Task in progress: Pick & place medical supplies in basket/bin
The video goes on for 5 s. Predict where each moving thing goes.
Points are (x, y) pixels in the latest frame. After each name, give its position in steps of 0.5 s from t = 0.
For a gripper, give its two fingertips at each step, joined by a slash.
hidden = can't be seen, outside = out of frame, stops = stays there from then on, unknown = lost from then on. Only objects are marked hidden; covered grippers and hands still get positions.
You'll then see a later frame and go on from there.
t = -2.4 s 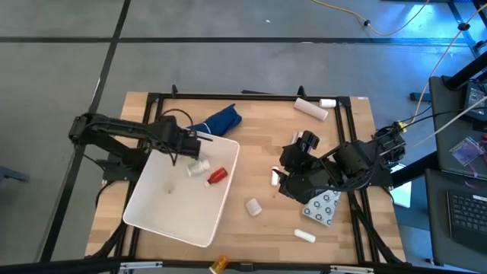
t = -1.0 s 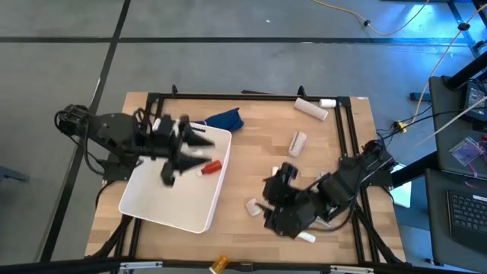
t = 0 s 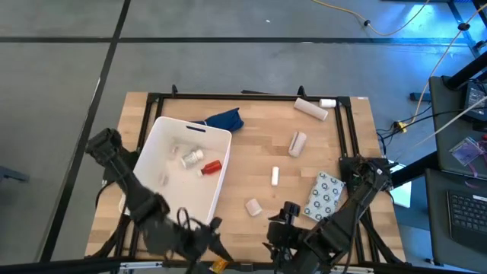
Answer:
white plastic bin: (179, 175) (180, 176) (181, 177) (183, 175) (183, 175) (183, 174) (184, 174) (185, 174) (187, 170) (191, 164) (192, 164)
red bottle with white cap: (210, 168) (211, 168) (213, 168) (214, 167) (214, 167) (214, 167) (215, 166) (215, 166) (215, 162) (215, 156) (216, 156)
robot's left gripper: (233, 264)/outside outside outside (213, 261)/(215, 272) (213, 256)/(216, 272) (212, 254)/(218, 271) (209, 249)/(217, 264) (211, 254)/(220, 268) (215, 235)/(224, 249) (223, 249)/(232, 265) (214, 263)/outside
robot's right gripper: (264, 243)/(269, 220) (275, 241)/(280, 219) stops

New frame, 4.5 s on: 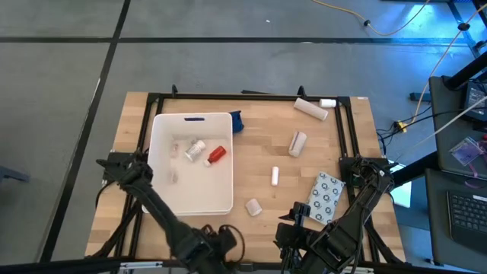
orange pill bottle: hidden hidden hidden hidden hidden hidden hidden hidden (220, 196) (223, 153) (225, 125)
robot's left gripper: (223, 249)/(232, 265) (214, 263)/outside (214, 259)/(225, 272) (212, 256)/(221, 269) (209, 258)/(218, 272) (212, 258)/(218, 269) (215, 262)/(220, 272) (229, 249)/(234, 261) (217, 186)/(222, 197) (224, 147)/(231, 156) (216, 120)/(226, 125)
robot's right gripper: (274, 240)/(280, 218) (274, 240)/(280, 218) (273, 242)/(279, 219) (272, 242)/(278, 219) (272, 242)/(278, 219) (272, 241)/(277, 218) (272, 240)/(278, 218) (273, 239)/(278, 217) (265, 217)/(275, 198) (261, 192)/(270, 174) (291, 136)/(303, 118)

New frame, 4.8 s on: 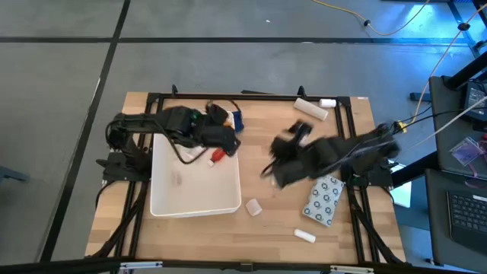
orange pill bottle: (225, 125) hidden hidden (212, 148) hidden hidden hidden hidden hidden hidden hidden
robot's left gripper: (220, 126)/(228, 132) (207, 131)/(216, 134) (205, 143)/(214, 145) (202, 147)/(211, 148) (203, 147)/(213, 149) (211, 126)/(222, 128) (214, 129)/(223, 134) (215, 133)/(224, 140) stops
robot's right gripper: (274, 150)/(283, 131) (299, 139)/(310, 124) (295, 139)/(306, 124) (291, 139)/(303, 124) (291, 141)/(302, 126) (290, 142)/(301, 127) (296, 124)/(311, 112) (281, 107)/(294, 97) (299, 98)/(312, 89) (312, 100)/(325, 93) (321, 104)/(331, 95)

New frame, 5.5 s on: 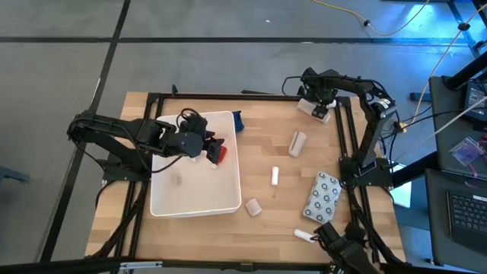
small white bottle: (327, 104) (326, 106) (325, 109) (324, 109) (294, 116) (256, 125) (218, 134) (211, 135) (215, 126) (211, 129) (210, 129)
robot's left gripper: (215, 134)/(224, 140) (216, 135)/(225, 141) (218, 138)/(227, 144) (217, 138)/(226, 144) (212, 133)/(220, 140) (208, 130)/(215, 135) (205, 124)/(208, 131) (208, 130)/(212, 143) (208, 123)/(213, 137) (209, 121)/(214, 135) (212, 120)/(216, 133)
robot's right gripper: (326, 111)/(331, 101) (324, 112)/(329, 102) (320, 115)/(325, 109) (320, 115)/(324, 110) (296, 107)/(299, 102) (255, 104)/(254, 93) (214, 139)/(211, 129) (213, 138)/(211, 128) (216, 133)/(215, 122) (212, 138)/(210, 127) (210, 138)/(208, 126)

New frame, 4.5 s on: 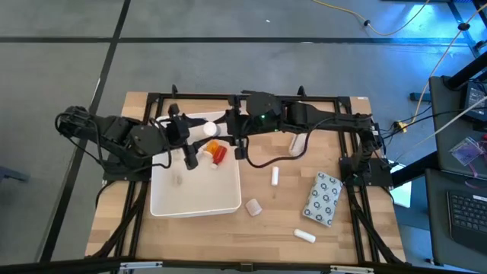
white plastic bin: (196, 164) (196, 164) (196, 164) (196, 164) (197, 164) (205, 164) (210, 163) stops
orange pill bottle: (211, 149) (211, 149) (211, 149) (211, 149) hidden hidden hidden (222, 146) stops
red bottle with white cap: (219, 157) (219, 157) (219, 157) (219, 157) (219, 157) hidden (231, 157) stops
robot's left gripper: (209, 121)/(214, 135) (212, 120)/(216, 133) (212, 121)/(216, 132) (208, 122)/(212, 132) (225, 139)/(221, 148) (226, 147)/(222, 155) (226, 144)/(224, 153) (223, 142)/(220, 152) (215, 126)/(218, 137) (212, 116)/(218, 125) (211, 118)/(217, 127)
robot's right gripper: (212, 138)/(210, 127) (210, 138)/(208, 126) (213, 142)/(211, 125) (256, 129)/(258, 109) (265, 128)/(269, 108) (269, 133)/(273, 114) (269, 135)/(273, 116) (271, 136)/(275, 117) (274, 139)/(279, 121) (286, 144)/(291, 129) (302, 129)/(311, 117)

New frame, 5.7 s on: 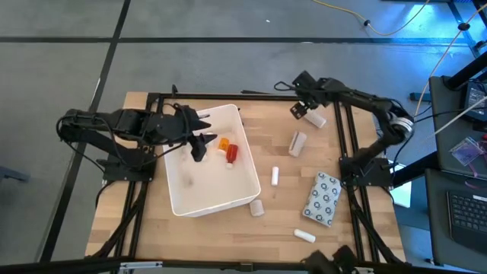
long gauze roll: (310, 115) (307, 112) (301, 107) (296, 102) (254, 123) (219, 149) (212, 175) (221, 186) (223, 189) (225, 192) (225, 193)
robot's left gripper: (211, 125)/(217, 135) (211, 127)/(217, 137) (211, 126)/(217, 136) (206, 119)/(212, 128) (203, 115)/(210, 124) (192, 111)/(197, 121) (189, 117)/(193, 126) stops
robot's right gripper: (301, 109)/(311, 102) (303, 120)/(312, 113) (305, 119)/(308, 117) (291, 104)/(294, 102) (260, 102)/(260, 96) (212, 161)/(211, 154) (212, 180)/(211, 174) (223, 187)/(222, 182) (225, 192)/(222, 182) (219, 189)/(216, 174) (224, 164)/(226, 148)

